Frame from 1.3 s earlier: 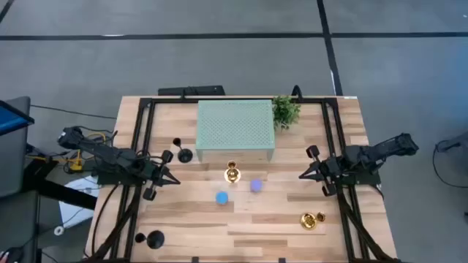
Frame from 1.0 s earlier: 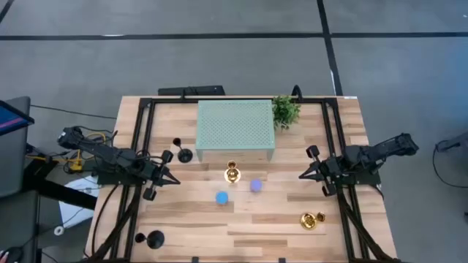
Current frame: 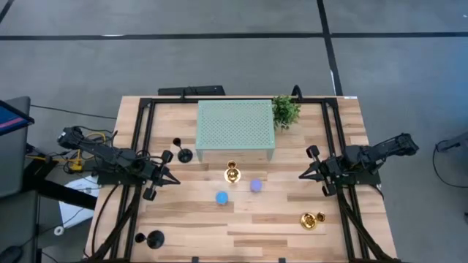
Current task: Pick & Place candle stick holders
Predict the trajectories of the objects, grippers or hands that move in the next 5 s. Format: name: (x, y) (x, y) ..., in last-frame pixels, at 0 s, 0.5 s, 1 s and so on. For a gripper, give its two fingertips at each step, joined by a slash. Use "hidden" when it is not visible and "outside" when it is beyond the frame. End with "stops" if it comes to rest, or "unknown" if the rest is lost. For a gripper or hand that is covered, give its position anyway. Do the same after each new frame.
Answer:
robot's left gripper: (181, 184)/(180, 184) (181, 184)/(180, 184) (181, 184)/(180, 184) (181, 184)/(180, 184) (181, 184)/(180, 184) (180, 183)/(180, 184) (180, 183)/(180, 183) (184, 168)/(184, 168) (179, 165)/(179, 165) (182, 164)/(182, 164) (183, 166)/(183, 166)

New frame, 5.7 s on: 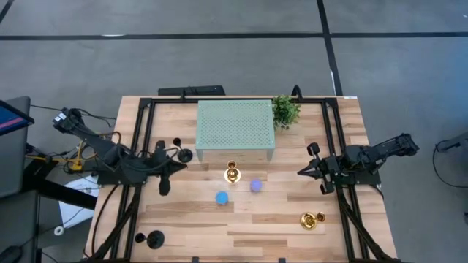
black candlestick holder: (183, 150) (183, 150) (183, 150) (183, 150) (183, 150) (183, 150) (183, 150) (181, 150) (181, 149) (183, 147) (180, 137)
robot's left gripper: (187, 163)/(187, 163) (177, 155)/(177, 155) (176, 167)/(176, 167) (175, 160)/(177, 163) (175, 151)/(182, 159) (174, 143)/(184, 151) (175, 141)/(185, 148) (178, 142)/(183, 146) (181, 145)/(181, 146) (185, 147)/(185, 148) (181, 135)/(181, 136)

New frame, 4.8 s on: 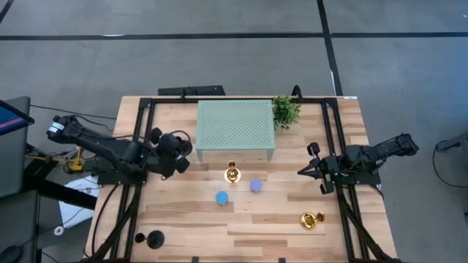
black candlestick holder: (182, 144) (177, 127) (194, 105) (200, 104) (206, 102) (210, 101) stops
robot's left gripper: (184, 140)/(184, 140) (180, 121)/(181, 122) (196, 98)/(197, 98) (202, 88)/(202, 88) (210, 95)/(210, 95) (212, 94)/(212, 95) (213, 98)/(214, 99) (213, 97)/(215, 99) (209, 92)/(213, 96) (202, 105)/(205, 110) (202, 136)/(203, 140)

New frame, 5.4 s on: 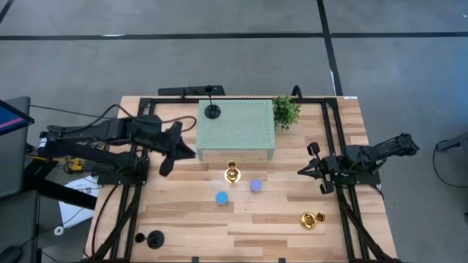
robot's left gripper: (196, 155)/(195, 157) (195, 170)/(194, 170) (196, 170)/(195, 171) (196, 170)/(196, 171) (195, 174)/(195, 174) (195, 173)/(195, 174) (194, 177)/(194, 178) (179, 205)/(179, 205) (154, 238)/(154, 238) (138, 239)/(138, 239) (136, 237)/(136, 237)
robot's right gripper: (298, 173)/(298, 173) (298, 173)/(298, 173) (298, 173)/(298, 173) (298, 172)/(298, 172) (298, 172)/(298, 172) (298, 172)/(298, 172) (297, 168)/(297, 168) (297, 168)/(297, 168) (297, 167)/(297, 167) (296, 162)/(296, 162) (296, 162)/(296, 162)

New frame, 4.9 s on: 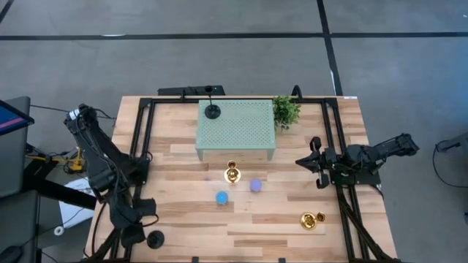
black candlestick holder: (151, 239) (151, 239) (151, 239) (150, 237) (150, 237) (149, 238) (147, 240) (145, 243) (149, 240) (164, 229) (179, 217)
robot's left gripper: (137, 239)/(137, 239) (136, 229)/(136, 229) (141, 226)/(142, 228) (135, 231)/(138, 238) (135, 236)/(137, 242) (136, 235)/(137, 239) (141, 231)/(143, 235) (137, 235)/(137, 236) (133, 228)/(134, 229) (151, 215)/(151, 215) (169, 199)/(169, 199)

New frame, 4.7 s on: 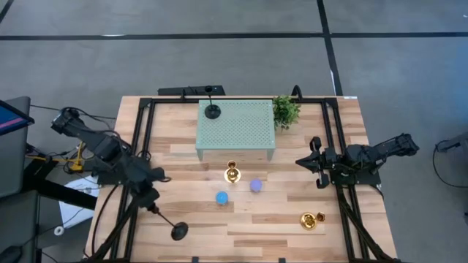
black candlestick holder: (170, 224) (185, 211) (194, 203) (195, 202) (195, 202) (201, 207) stops
robot's left gripper: (155, 210)/(155, 210) (174, 197)/(174, 198) (180, 195)/(181, 196) (184, 190)/(185, 192) (183, 193)/(184, 196) (184, 191)/(185, 194) (178, 195)/(178, 198) (168, 195)/(168, 195) (178, 198)/(178, 198) (183, 193)/(183, 194) (189, 192)/(187, 199)

